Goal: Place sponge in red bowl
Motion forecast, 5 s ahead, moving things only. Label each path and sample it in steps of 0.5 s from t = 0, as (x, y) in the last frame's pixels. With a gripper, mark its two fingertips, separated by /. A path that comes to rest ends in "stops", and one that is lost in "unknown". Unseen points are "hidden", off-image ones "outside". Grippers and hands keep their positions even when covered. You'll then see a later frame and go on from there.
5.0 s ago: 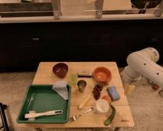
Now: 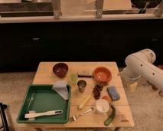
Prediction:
robot's right gripper: (131, 93)/(119, 77) (132, 95)/(119, 79) (132, 94)/(118, 80) (132, 93)/(117, 79) (133, 96)/(118, 83) (132, 96)/(117, 83) (132, 97)/(116, 85) (130, 99)/(115, 87) (128, 100)/(114, 89) (127, 100)/(111, 90) (124, 98)/(108, 91)

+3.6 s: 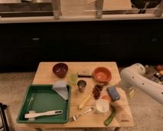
blue sponge: (113, 93) (113, 93) (114, 93) (114, 94) (114, 92) (114, 91) (115, 90) (115, 89) (115, 88) (115, 86) (115, 85)
robot's right gripper: (130, 99)/(115, 88) (128, 100)/(113, 89) (126, 99)/(110, 90) (124, 97)/(108, 91) (123, 97)/(107, 93) (122, 97)/(106, 94) (121, 98)/(106, 96) (117, 99)/(110, 98) (115, 98)/(114, 98) (116, 98)/(115, 98) (117, 97)/(116, 97)

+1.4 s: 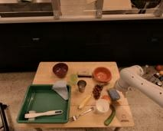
blue sponge: (114, 94) (114, 93) (114, 91) (115, 90) (115, 89) (115, 88) (115, 87) (115, 85) (116, 84) (116, 83) (116, 82)
robot's right gripper: (124, 98)/(108, 91) (123, 97)/(107, 93) (122, 97)/(106, 94) (121, 98)/(106, 95) (118, 99)/(109, 98) (115, 98)/(114, 98) (115, 98)/(114, 98) (117, 98)/(116, 97) (118, 94)/(116, 94) (116, 89)/(115, 89) (115, 85)/(114, 85)

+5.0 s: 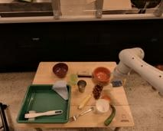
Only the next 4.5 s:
blue sponge: (116, 82) (115, 80) (113, 79) (112, 77) (111, 76) (109, 75) (108, 73) (107, 72) (105, 70) (104, 69)
robot's right gripper: (115, 85)/(114, 85) (110, 80)/(109, 80) (107, 77)/(106, 77) (106, 76)/(105, 75) (105, 73)/(104, 73) (104, 73)/(103, 73) stops

